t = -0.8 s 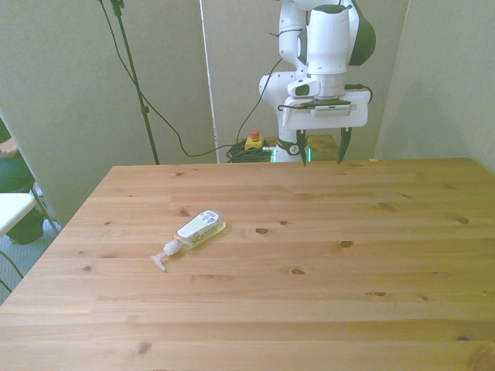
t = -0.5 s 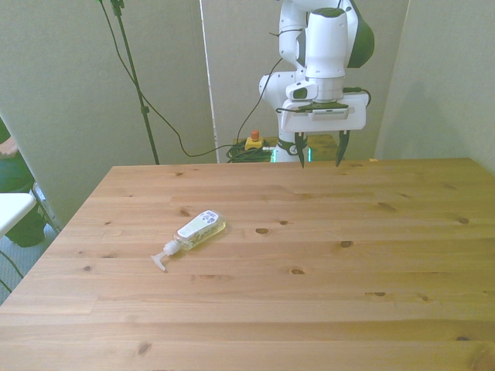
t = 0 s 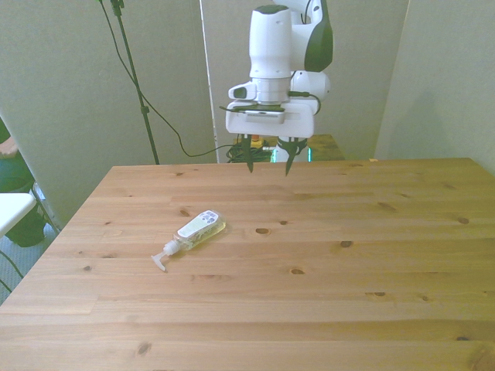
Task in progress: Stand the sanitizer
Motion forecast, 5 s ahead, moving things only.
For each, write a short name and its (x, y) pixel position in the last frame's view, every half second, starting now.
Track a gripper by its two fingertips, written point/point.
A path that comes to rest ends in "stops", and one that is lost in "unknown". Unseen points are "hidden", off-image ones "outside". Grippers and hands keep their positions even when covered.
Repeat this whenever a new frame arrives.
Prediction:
clear sanitizer pump bottle: (194, 234) (194, 234) (194, 234) (194, 234) (194, 234) (194, 234) (194, 234) (191, 231) (186, 225) (191, 211) (199, 194)
robot gripper: (251, 172)/(286, 175) (202, 184)/(232, 193) (168, 201)/(195, 213) (152, 226)/(180, 239) (148, 248)/(174, 262) (150, 254)/(172, 266) (155, 252)/(170, 259) (157, 248)/(167, 252) (155, 244)/(163, 248) (161, 214)/(168, 219) (170, 177)/(175, 183)

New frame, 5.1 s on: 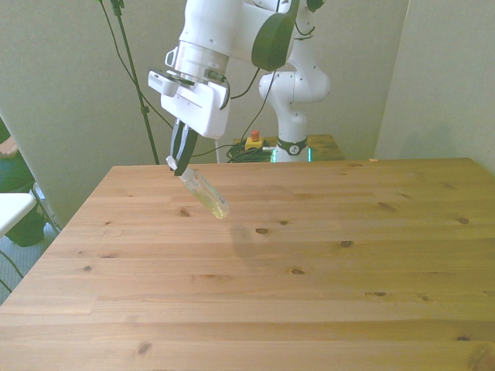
clear sanitizer pump bottle: (201, 190) (209, 188) (209, 199) (205, 225) (209, 239) (213, 243) (220, 244) (226, 242) stops
robot gripper: (172, 169)/(176, 175) (186, 163)/(189, 169) (191, 170)/(193, 177) (189, 195)/(190, 203) (196, 209)/(196, 218) (201, 214)/(200, 224) (206, 211)/(206, 227) (213, 201)/(216, 228) (225, 193)/(236, 227) (252, 189)/(276, 218) (280, 185)/(314, 202)

